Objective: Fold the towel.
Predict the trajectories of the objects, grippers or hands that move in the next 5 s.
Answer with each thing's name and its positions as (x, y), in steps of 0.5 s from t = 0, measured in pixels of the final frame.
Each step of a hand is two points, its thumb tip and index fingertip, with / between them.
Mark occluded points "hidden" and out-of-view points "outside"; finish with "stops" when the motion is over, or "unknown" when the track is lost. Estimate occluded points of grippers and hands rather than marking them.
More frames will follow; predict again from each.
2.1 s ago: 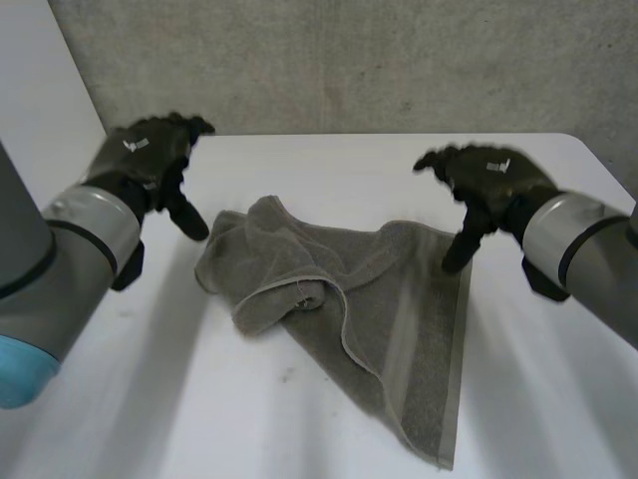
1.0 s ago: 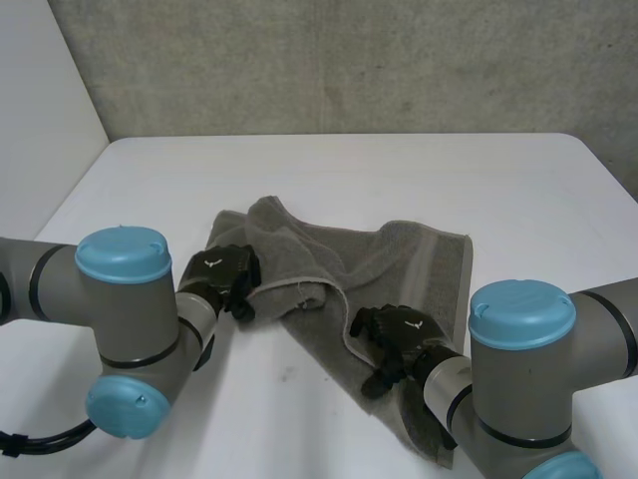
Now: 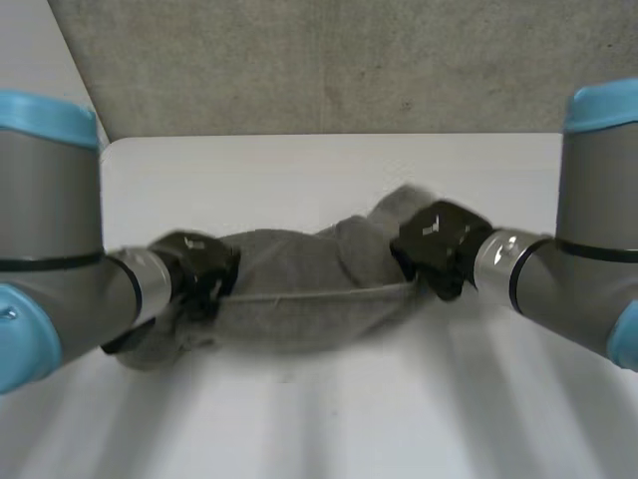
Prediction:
gray towel: (301, 279) (315, 274) (338, 173) (328, 244) (332, 229) (371, 237) (352, 234) (315, 266) (312, 305) stops
left robot hand: (207, 314)/(227, 290) (208, 273)/(226, 248) (191, 158)/(206, 139) (193, 337)/(228, 274) (237, 310)/(268, 236) (291, 305)/(308, 274) (228, 241)/(247, 215) (180, 239)/(209, 200) (209, 332)/(237, 266) (202, 401)/(217, 344) (195, 423)/(206, 383)
right robot hand: (438, 292)/(410, 278) (423, 272)/(406, 246) (437, 141)/(418, 113) (435, 337)/(411, 321) (443, 233)/(426, 218) (462, 186)/(442, 173) (462, 175)/(443, 161) (456, 206)/(433, 189) (453, 250)/(427, 233) (449, 256)/(425, 239) (447, 259)/(424, 243)

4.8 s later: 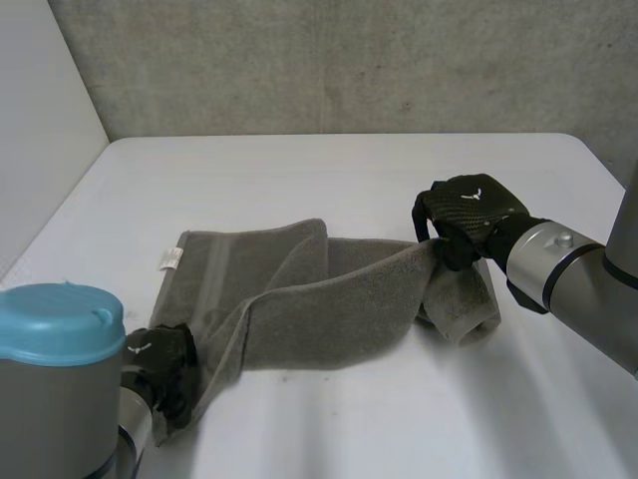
gray towel: (312, 304) (319, 300) (324, 302) (330, 303) (330, 296) (322, 290) (328, 161) (331, 151) (331, 240) (339, 289) (344, 268)
left robot hand: (183, 419)/(195, 382) (212, 429)/(221, 385) (186, 377)/(199, 342) (160, 324)/(177, 299) (156, 267)/(173, 245) (146, 246)/(161, 225) outside (162, 229)/(177, 206) (141, 304)/(159, 284) (125, 322)/(148, 301) (163, 251)/(178, 231)
right robot hand: (447, 257)/(424, 242) (448, 260)/(424, 244) (467, 271)/(444, 258) (486, 282)/(465, 271) (492, 283)/(471, 266) (500, 283)/(482, 257) outside (509, 224)/(493, 210) (532, 273)/(513, 260) (591, 301)/(559, 274) (547, 237)/(528, 210)

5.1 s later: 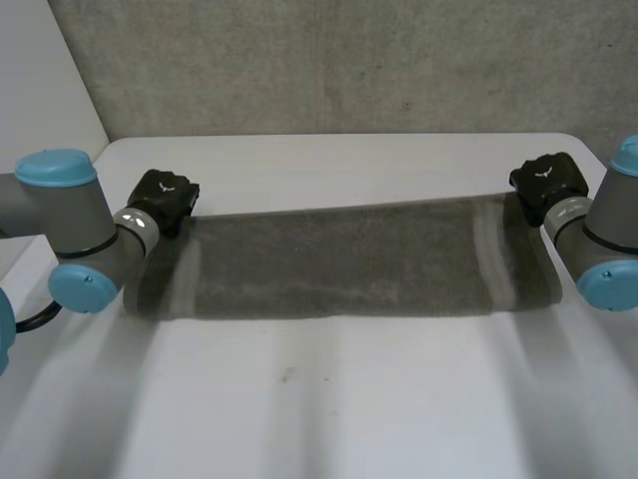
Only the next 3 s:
gray towel: (345, 260) (346, 268) (347, 270) (349, 271) (342, 275) (328, 281) (313, 287)
left robot hand: (173, 234)/(186, 214) (154, 230)/(164, 165) (152, 263)/(161, 177) (158, 289)/(167, 201) stops
right robot hand: (533, 221)/(517, 194) (546, 226)/(523, 159) (542, 280)/(519, 223) (547, 307)/(529, 279) (494, 304)/(470, 270) (392, 308)/(355, 249) (291, 311)/(240, 228)

